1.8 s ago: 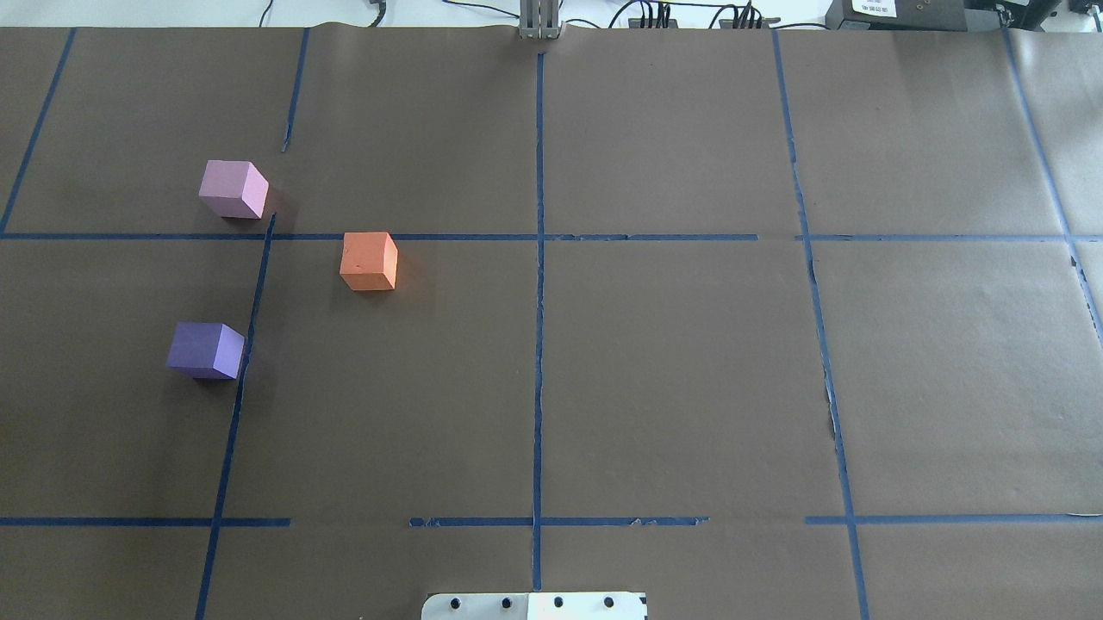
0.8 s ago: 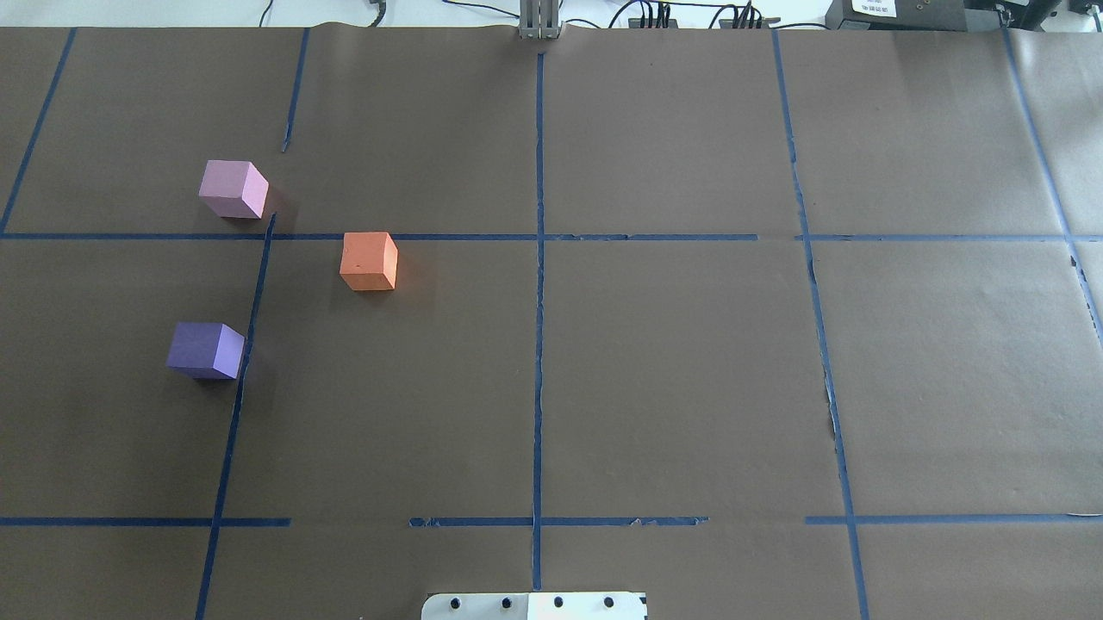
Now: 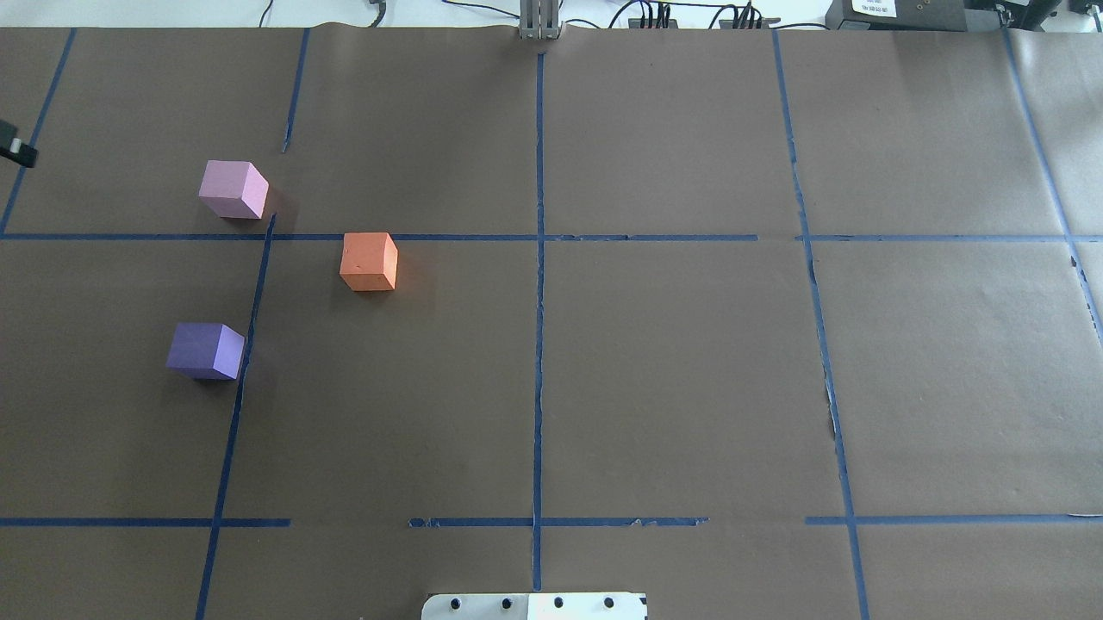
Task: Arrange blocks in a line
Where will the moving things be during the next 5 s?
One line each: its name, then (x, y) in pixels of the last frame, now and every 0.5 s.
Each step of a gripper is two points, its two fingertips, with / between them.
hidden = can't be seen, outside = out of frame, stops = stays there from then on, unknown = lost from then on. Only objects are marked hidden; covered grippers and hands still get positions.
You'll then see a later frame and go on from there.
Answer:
orange block: (369, 262) (369, 262) (369, 262) (369, 262) (369, 262) (369, 262) (369, 262) (368, 262) (355, 242) (295, 214) (189, 234)
robot's left gripper: outside/(25, 161) (198, 180)/(263, 185) (292, 212)/(356, 222) (326, 234)/(390, 236) (336, 248)/(398, 248) (338, 253)/(399, 254) (340, 259)/(397, 260) (346, 262)/(395, 263) (356, 249)/(390, 248) (288, 215)/(324, 213) (179, 235)/(216, 235)

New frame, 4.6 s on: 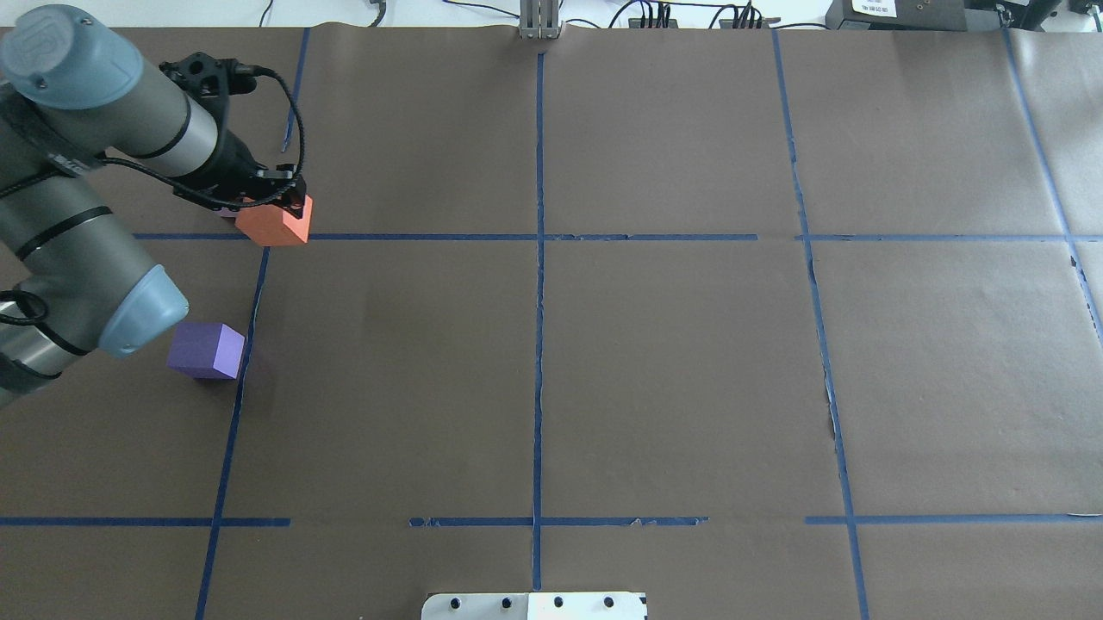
orange block: (274, 214) (188, 237) (183, 249) (196, 246) (206, 253) (215, 258) stops
robot's left gripper: (265, 215)/(302, 214) (172, 238)/(209, 238) (171, 250)/(207, 250) (188, 246)/(222, 246) (196, 253)/(230, 253) (206, 261)/(240, 260) (209, 262)/(242, 261) (210, 263)/(243, 262) (195, 261)/(250, 260) (185, 240)/(245, 238) (114, 183)/(182, 175)

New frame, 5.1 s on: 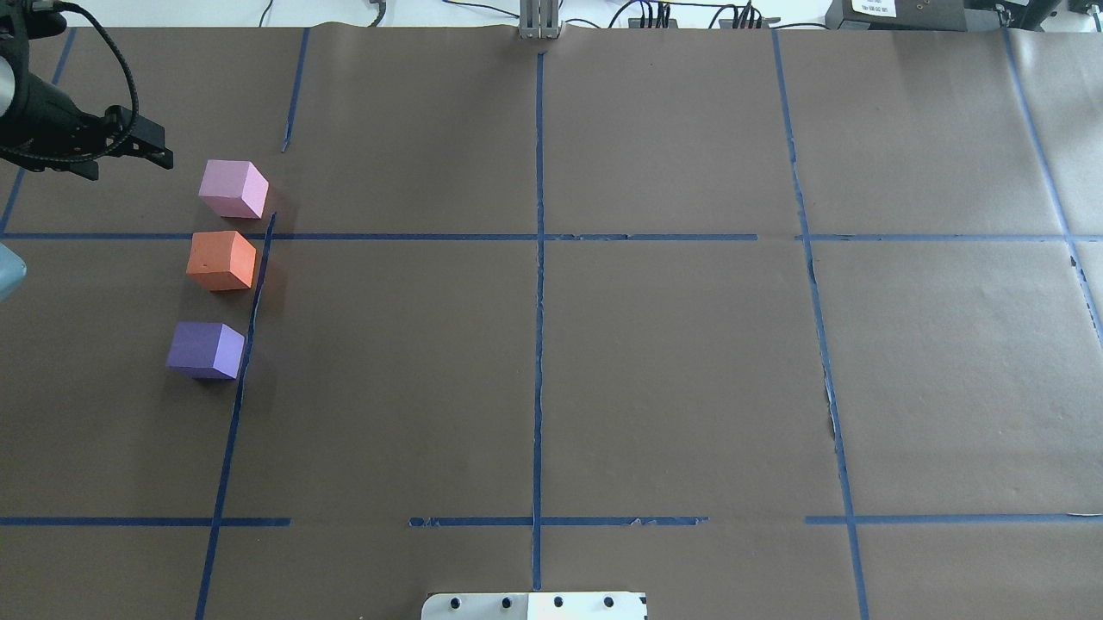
robot's left gripper: (101, 174)/(170, 165) (8, 139)/(78, 143) outside outside outside outside outside outside outside outside outside

